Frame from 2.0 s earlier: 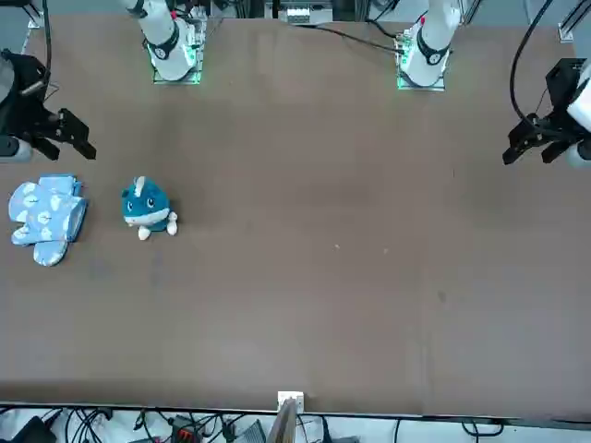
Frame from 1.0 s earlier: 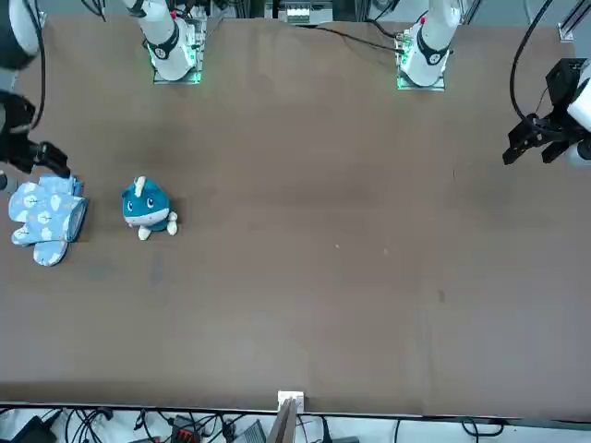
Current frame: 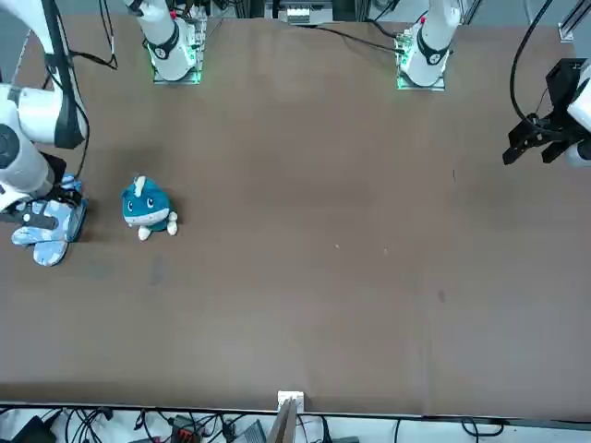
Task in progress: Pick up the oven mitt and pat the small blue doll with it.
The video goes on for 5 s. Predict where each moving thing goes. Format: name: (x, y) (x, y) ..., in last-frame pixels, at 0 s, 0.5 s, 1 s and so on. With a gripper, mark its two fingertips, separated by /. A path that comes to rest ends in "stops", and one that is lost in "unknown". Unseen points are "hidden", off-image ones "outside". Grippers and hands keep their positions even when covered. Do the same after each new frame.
blue cloud-patterned oven mitt: (47, 214) (47, 214) (47, 214) (47, 214) (45, 215) (37, 215) (33, 208) (51, 191) (75, 186) (99, 201) (95, 213)
left gripper: (80, 203)/(50, 205) (86, 212)/(61, 214) (90, 215)/(68, 217) (86, 215)/(74, 216) (78, 214)/(73, 215) (65, 210)/(60, 212) (50, 204)/(46, 207) (51, 190)/(48, 194) (68, 185)/(66, 189) (89, 199)/(86, 203) (83, 211)/(80, 216)

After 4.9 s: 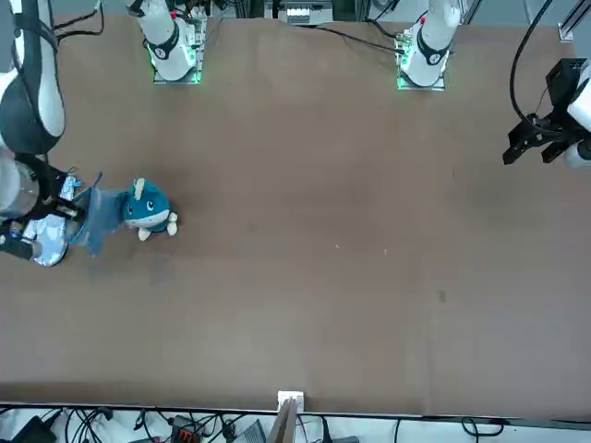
blue cloud-patterned oven mitt: (99, 217) (84, 203) (88, 198) (96, 202) (90, 203) (83, 204) (109, 206) (70, 210) (31, 213) (0, 214) hidden
left gripper: (85, 213)/(82, 218) (76, 204)/(74, 209) (85, 200)/(83, 205) (94, 203)/(91, 208) (85, 208)/(82, 212) (76, 212)/(73, 217) (107, 212)/(104, 216) outside outside outside outside

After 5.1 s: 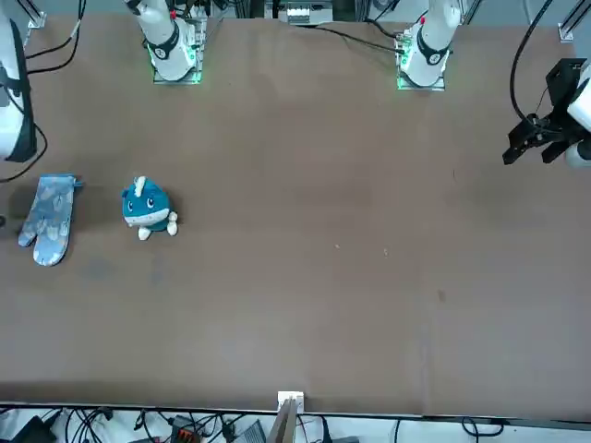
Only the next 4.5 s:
blue cloud-patterned oven mitt: hidden (12, 214) (34, 214) stops
left gripper: outside (40, 217)/(36, 221) (64, 213)/(60, 217) (75, 211)/(63, 216) (78, 207)/(51, 211) (59, 198)/(26, 201) (54, 182)/(13, 183) (63, 163)/(22, 166) (80, 150)/(40, 154) (92, 139)/(54, 145)

